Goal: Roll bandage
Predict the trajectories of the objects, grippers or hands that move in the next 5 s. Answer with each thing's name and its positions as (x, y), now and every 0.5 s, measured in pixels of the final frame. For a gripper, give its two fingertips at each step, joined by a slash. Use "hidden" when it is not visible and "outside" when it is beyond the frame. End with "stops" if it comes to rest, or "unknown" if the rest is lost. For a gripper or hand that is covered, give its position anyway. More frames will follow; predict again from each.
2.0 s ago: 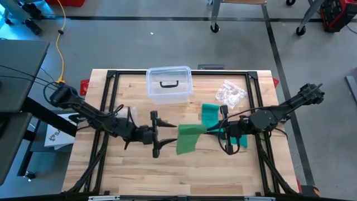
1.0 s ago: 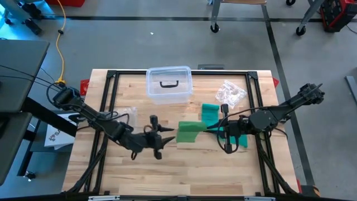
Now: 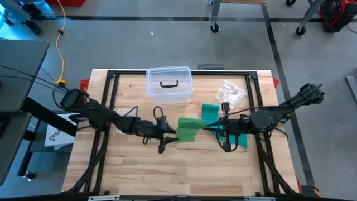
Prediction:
green bandage: (190, 128) (185, 133) (181, 138) (180, 138) (180, 137) (182, 131) (184, 130) (185, 135) (188, 138) (196, 134) (196, 136)
robot's left gripper: (179, 133)/(179, 139) (184, 148)/(184, 148) (179, 165)/(179, 165) (171, 149)/(171, 149) (178, 147)/(178, 147) (181, 137)/(181, 137) (182, 106)/(183, 110) (176, 92)/(179, 98) (170, 110)/(170, 117) (177, 135)/(178, 143) (180, 134)/(182, 141)
robot's right gripper: (203, 128)/(203, 127) (203, 121)/(203, 121) (193, 113)/(193, 113) (190, 125)/(190, 125) (190, 126)/(190, 126) (192, 134)/(192, 134) (194, 143)/(194, 143) (195, 142)/(195, 142) (199, 135)/(199, 135) (207, 136)/(207, 136) (208, 138)/(208, 138)

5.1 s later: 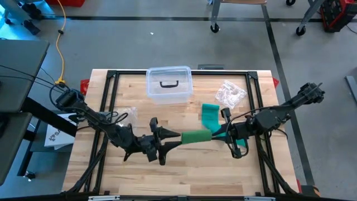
robot's left gripper: (181, 135)/(182, 142) (181, 140)/(182, 143) (182, 136)/(183, 139) (185, 135)/(186, 137) (184, 139)/(185, 141) (185, 133)/(186, 135) (184, 133)/(185, 135) (184, 141)/(185, 143) (186, 137)/(187, 139) (187, 135)/(188, 137) (184, 141)/(185, 143)

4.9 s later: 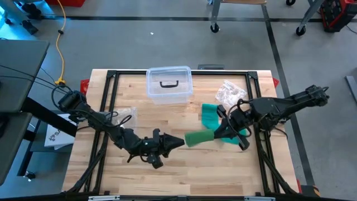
green bandage: (199, 138) (199, 133) (200, 136) (200, 137) (200, 137) (199, 136) (197, 135) (196, 134) (195, 121) (193, 109) (187, 117)
robot's left gripper: (184, 141)/(185, 143) (187, 136)/(188, 137) (186, 136)/(186, 137) (185, 139)/(186, 141) (186, 138)/(187, 140) (187, 138)/(187, 139) (188, 135)/(189, 136) (188, 136)/(189, 136) (184, 125)/(185, 126) (177, 117)/(178, 117) (177, 119)/(177, 120)
robot's right gripper: (211, 137)/(211, 137) (210, 135)/(210, 135) (211, 136)/(211, 136) (212, 137)/(212, 137) (212, 137)/(212, 137) (211, 135)/(211, 135) (207, 136)/(207, 136) (206, 135)/(206, 135) (205, 131)/(203, 122) (206, 134)/(206, 125) (203, 130)/(205, 122)

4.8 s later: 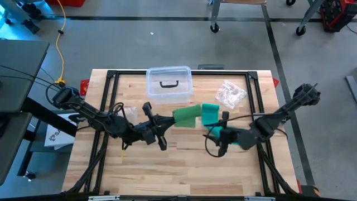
green bandage: (187, 116) (186, 119) (187, 121) (186, 124) (179, 123) (176, 124) (177, 128) (178, 133) (179, 133) (180, 132) (181, 131)
robot's left gripper: (178, 119)/(178, 119) (176, 121)/(176, 121) (177, 123)/(177, 123) (176, 126)/(176, 126) (167, 118)/(167, 119) (154, 102)/(154, 102) (170, 115)/(170, 116) (167, 129)/(167, 129) (165, 127)/(165, 127) (167, 124)/(168, 125) (167, 123)/(168, 126)
robot's right gripper: (203, 134)/(204, 126) (199, 128)/(201, 120) (194, 129)/(194, 121) (186, 123)/(186, 123) (183, 137)/(183, 137) (184, 134)/(184, 134) (183, 130)/(183, 130) (184, 121)/(184, 121) (184, 119)/(184, 119) (183, 120)/(183, 120) (182, 124)/(182, 124)

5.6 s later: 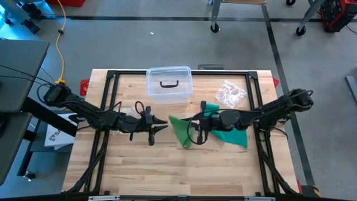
green bandage: (182, 130) (181, 129) (179, 128) (170, 131) (166, 134) (168, 135) (168, 134) (162, 135) (155, 135) stops
robot's left gripper: (168, 123)/(168, 126) (168, 117)/(168, 120) (158, 112)/(160, 116) (151, 119)/(153, 122) (137, 120)/(139, 123) (136, 129)/(137, 132) (158, 137)/(158, 138) (147, 145)/(147, 145) (129, 137)/(129, 137) (136, 140)/(136, 140) (156, 130)/(156, 130)
robot's right gripper: (181, 121)/(181, 121) (180, 114)/(180, 114) (180, 111)/(180, 109) (154, 136)/(154, 132) (140, 141)/(139, 135) (166, 134)/(164, 125) (199, 133)/(201, 124) (201, 138)/(203, 129) (189, 138)/(190, 130) (177, 137)/(176, 129) (172, 134)/(171, 127)

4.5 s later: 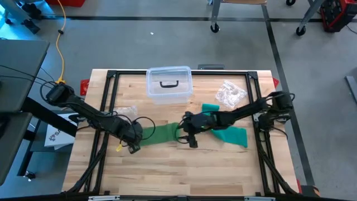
robot's left gripper: (136, 140)/(136, 140) (156, 130)/(156, 130) (155, 130)/(155, 130) (155, 130)/(155, 130) (151, 128)/(151, 128) (149, 128)/(149, 128) (149, 130)/(149, 130) (162, 133)/(163, 134) (170, 132)/(170, 133) (168, 134)/(168, 135) (166, 133)/(166, 134)
robot's right gripper: (177, 137)/(176, 129) (172, 134)/(171, 127) (186, 130)/(186, 123) (167, 132)/(167, 128) (171, 130)/(171, 130) (180, 133)/(180, 133) (182, 133)/(182, 133) (182, 131)/(182, 131) (183, 131)/(183, 131) (187, 130)/(187, 130) (171, 134)/(170, 133)

